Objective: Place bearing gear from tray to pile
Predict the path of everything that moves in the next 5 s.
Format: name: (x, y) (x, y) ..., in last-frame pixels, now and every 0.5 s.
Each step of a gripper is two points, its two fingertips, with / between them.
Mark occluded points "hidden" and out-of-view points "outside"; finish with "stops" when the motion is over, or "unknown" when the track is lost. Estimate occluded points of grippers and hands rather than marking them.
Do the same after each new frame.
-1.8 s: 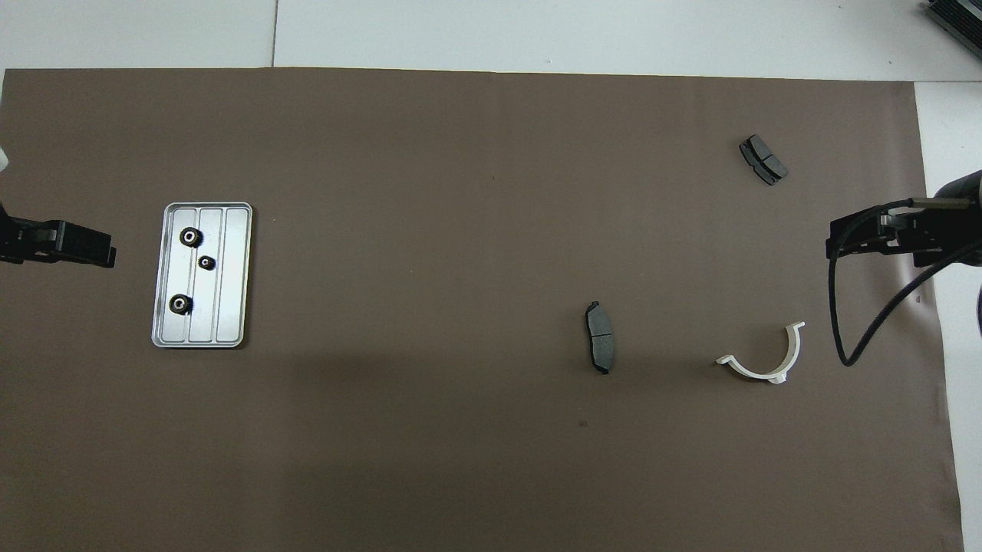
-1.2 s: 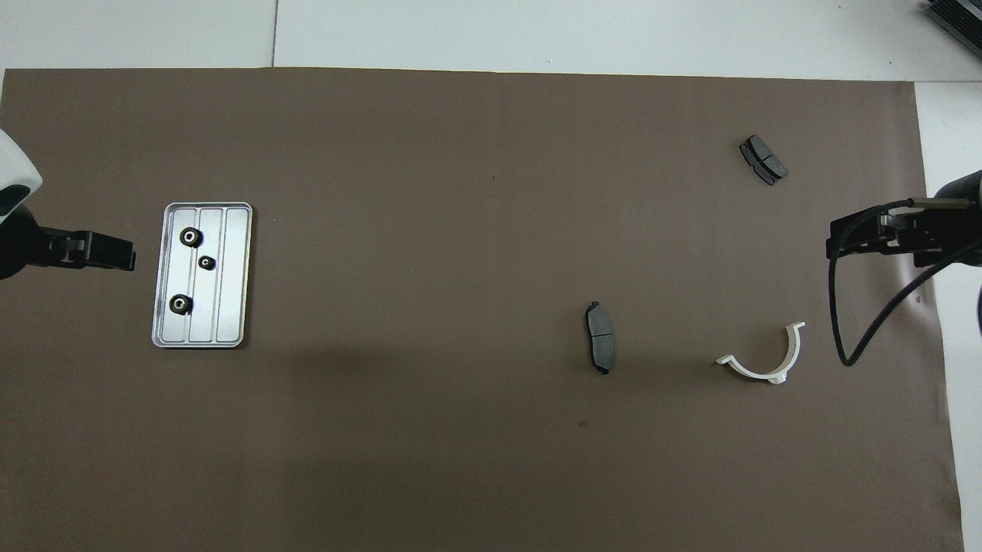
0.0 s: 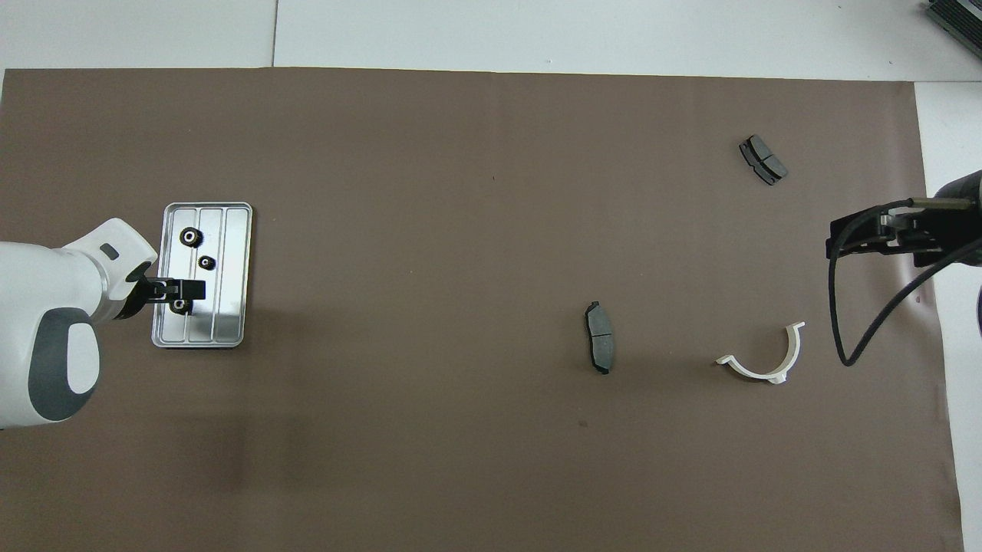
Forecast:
black bearing gear: (181, 304) (181, 304) (181, 304) (181, 302) hidden hidden hidden hidden hidden hidden (482, 195)
robot's left gripper: (195, 287)/(136, 289) (195, 291)/(142, 293) (196, 297)/(155, 299) (191, 298)/(170, 299) (185, 270)/(164, 270) (294, 222)/(272, 220) (425, 207)/(404, 206) (462, 172)/(442, 171) (491, 191)/(473, 191) (502, 167)/(448, 169) (383, 170)/(323, 169)
robot's right gripper: (916, 256)/(833, 249) (916, 256)/(833, 249) (916, 256)/(833, 249) (916, 256)/(833, 249) (916, 256)/(833, 249) (916, 256)/(833, 249) (929, 245)/(846, 236) (870, 219)/(793, 222) (753, 198)/(687, 200) (725, 195)/(663, 192) (593, 186)/(536, 183)

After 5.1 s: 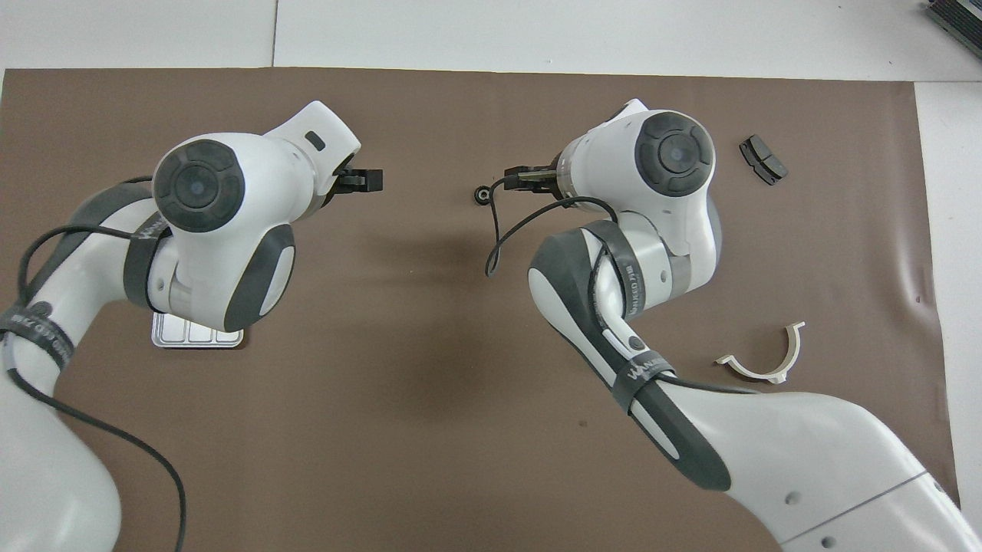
robot's left gripper: (367, 174)/(306, 174) (246, 191)/(181, 191) (196, 195)/(135, 200) (201, 206)/(146, 213) (209, 224)/(166, 229) (200, 227)/(180, 229) (198, 197)/(177, 199) (321, 162)/(300, 160) (438, 162)/(418, 159) (470, 163)/(450, 160) (499, 182)/(479, 180)
robot's right gripper: (579, 185)/(523, 183) (513, 180)/(462, 187) (511, 182)/(463, 192) (497, 192)/(461, 203) (493, 191)/(470, 198) (523, 175)/(504, 179) (676, 171)/(655, 177) (751, 228)/(732, 233) (757, 239)/(729, 246) (758, 197)/(704, 208) (712, 194)/(656, 200)

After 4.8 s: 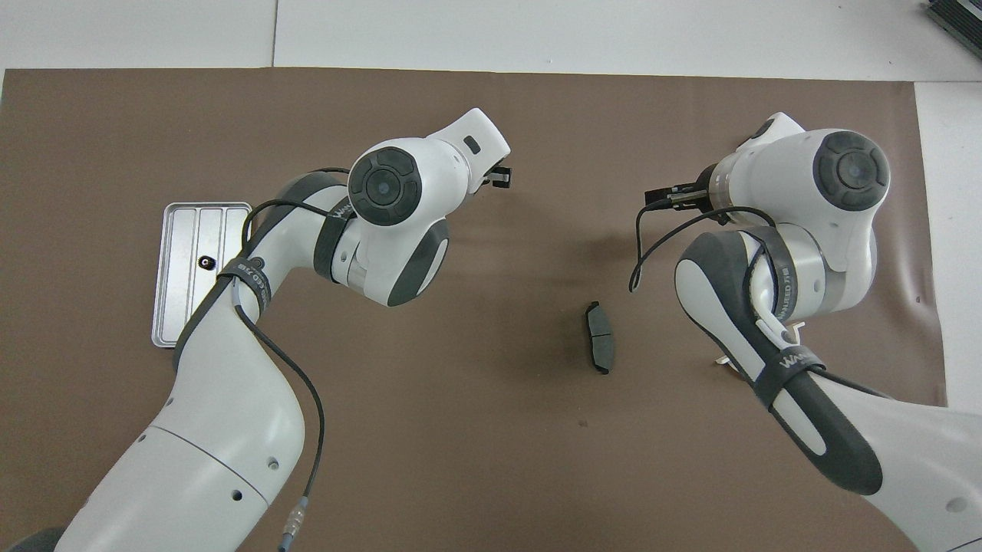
small black bearing gear: (206, 262) (206, 262) (206, 262) hidden (206, 262) (206, 262) (206, 262) (206, 262) (206, 262) (209, 246) (216, 216)
robot's left gripper: (487, 168)/(468, 166) (507, 187)/(484, 185) (491, 168)/(437, 167) (374, 180)/(315, 177) (255, 217)/(192, 221) (205, 232)/(144, 236) (206, 242)/(150, 248) (217, 249)/(164, 255) (210, 254)/(185, 257) (206, 254)/(192, 256) (249, 189)/(235, 189)
robot's right gripper: (712, 195)/(656, 201) (713, 192)/(658, 197) (675, 167)/(619, 175) (541, 176)/(490, 191) (524, 176)/(475, 195) (519, 183)/(481, 199) (515, 186)/(486, 198) (513, 190)/(489, 201) (513, 192)/(489, 202) (509, 194)/(491, 202) (563, 173)/(544, 179)

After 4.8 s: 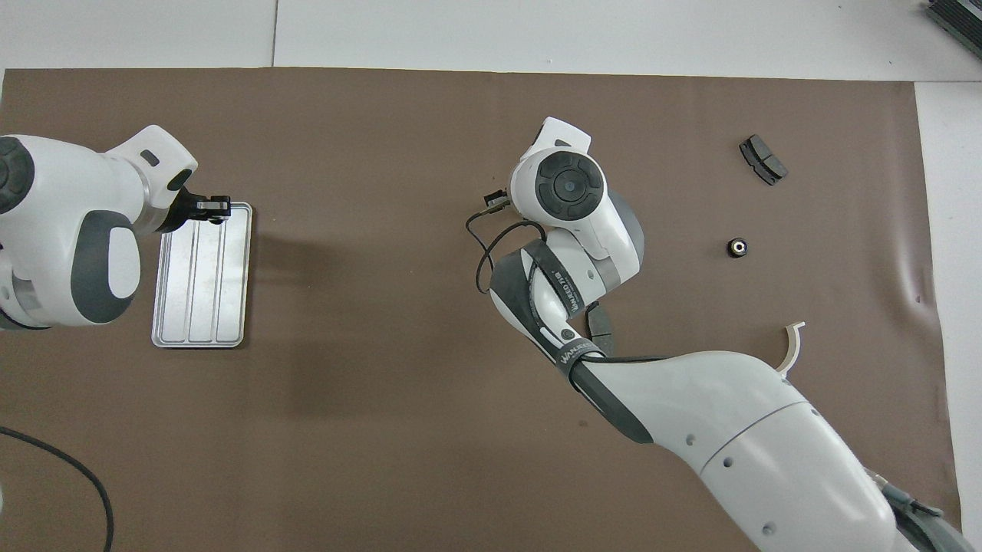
small black bearing gear: (216, 216) hidden hidden hidden hidden (466, 189) hidden hidden hidden hidden hidden
robot's left gripper: (222, 210)/(207, 210) (348, 159)/(334, 156) (439, 153)/(426, 150) (468, 173)/(455, 171) (491, 175)/(443, 166) (396, 164)/(338, 162) (250, 205)/(184, 206) (149, 217)/(72, 218) (106, 228)/(22, 225) (109, 249)/(26, 246) (104, 254)/(20, 252)
robot's right gripper: (531, 186)/(514, 193) (665, 173)/(645, 179) (688, 245)/(670, 251) (699, 255)/(668, 265) (711, 222)/(656, 229) (656, 156)/(599, 163) (520, 163)/(469, 178) (495, 180)/(448, 200) (480, 186)/(455, 198) (477, 184)/(456, 194) (471, 185)/(459, 190)

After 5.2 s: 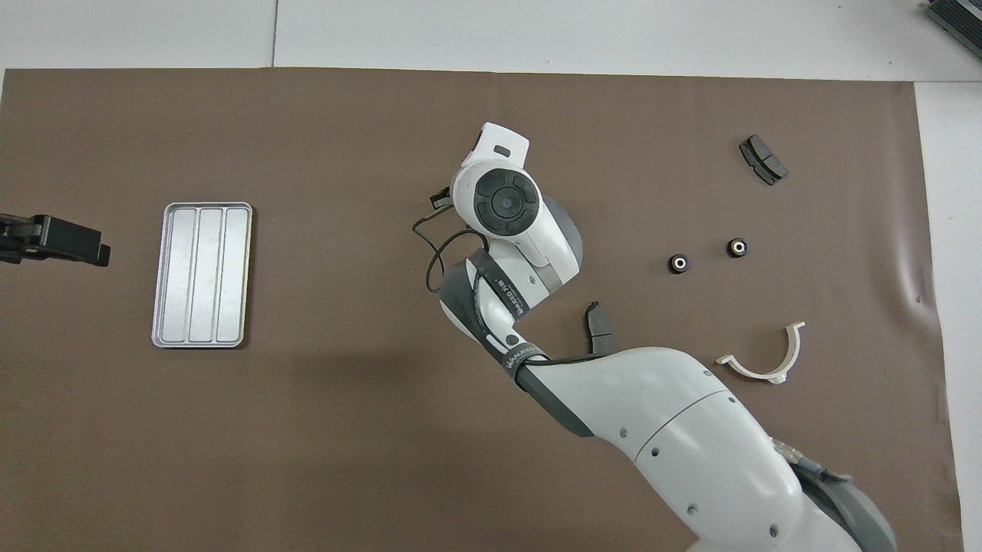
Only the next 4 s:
robot's right gripper: (472, 183)/(461, 188) (568, 132)/(554, 136) (696, 174)/(682, 178) (704, 207)/(692, 210) (738, 190)/(687, 196) (822, 188)/(752, 188) (924, 249)/(838, 241) (910, 260)/(827, 249) (910, 259)/(827, 251)

